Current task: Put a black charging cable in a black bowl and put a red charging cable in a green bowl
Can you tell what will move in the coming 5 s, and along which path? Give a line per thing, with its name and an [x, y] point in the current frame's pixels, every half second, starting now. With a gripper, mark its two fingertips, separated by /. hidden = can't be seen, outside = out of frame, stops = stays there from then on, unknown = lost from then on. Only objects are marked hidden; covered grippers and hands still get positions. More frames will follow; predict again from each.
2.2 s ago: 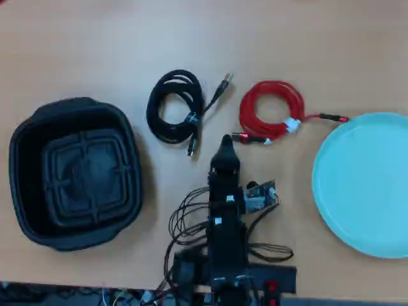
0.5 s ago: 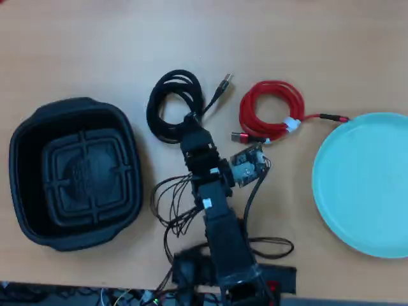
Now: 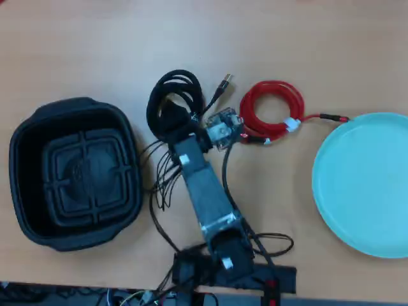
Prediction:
black charging cable: [180, 108] [180, 109] [180, 109] [180, 110] [181, 110] [180, 109] [178, 108] [178, 110] [177, 117] [174, 119] [166, 113]
black robot gripper: [166, 100]/[175, 117] [163, 112]/[175, 133] [162, 115]/[174, 137] [165, 117]/[176, 139] [187, 124]/[194, 146] [179, 124]/[187, 146] [175, 124]/[184, 144] [177, 129]/[184, 145] [180, 136]/[184, 145] [179, 139]/[181, 143] [171, 134]/[173, 138]

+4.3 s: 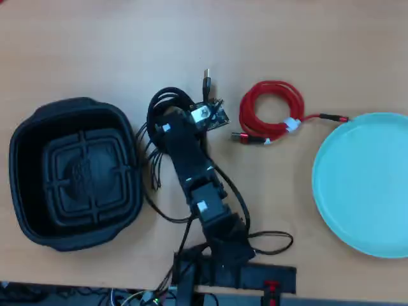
black charging cable: [177, 121] [169, 116] [161, 110] [140, 114] [68, 153] [69, 159] [72, 171] [75, 180] stops
black robot gripper: [182, 140]/[184, 145] [174, 136]/[176, 140] [167, 132]/[169, 136] [149, 135]/[152, 139] [93, 170]/[98, 172] [85, 173]/[91, 176] [58, 174]/[88, 184] [60, 149]/[101, 171] [130, 105]/[153, 138] [181, 109]/[192, 139] [221, 117]/[222, 148]

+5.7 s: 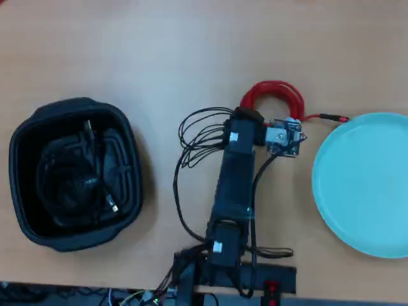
black robot gripper: [249, 114]/[244, 145] [247, 124]/[242, 152] [243, 122]/[239, 152] [236, 112]/[234, 143] [242, 106]/[238, 137] [260, 115]/[252, 142] [262, 112]/[254, 138] [263, 112]/[255, 137] [262, 118]/[256, 135] [259, 126]/[257, 133] [258, 123]/[256, 129]

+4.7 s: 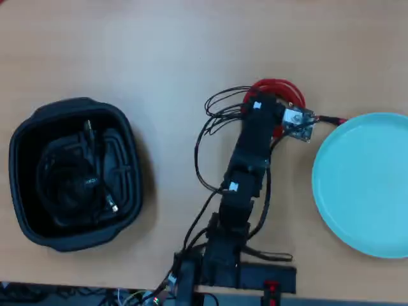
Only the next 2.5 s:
red charging cable: [277, 111] [274, 109] [293, 119] [326, 139] [341, 169] [361, 171]
black robot gripper: [259, 127]/[257, 133] [257, 121]/[255, 127] [276, 127]/[273, 133] [311, 145]/[306, 149] [338, 168]/[334, 171] [357, 172]/[352, 175]

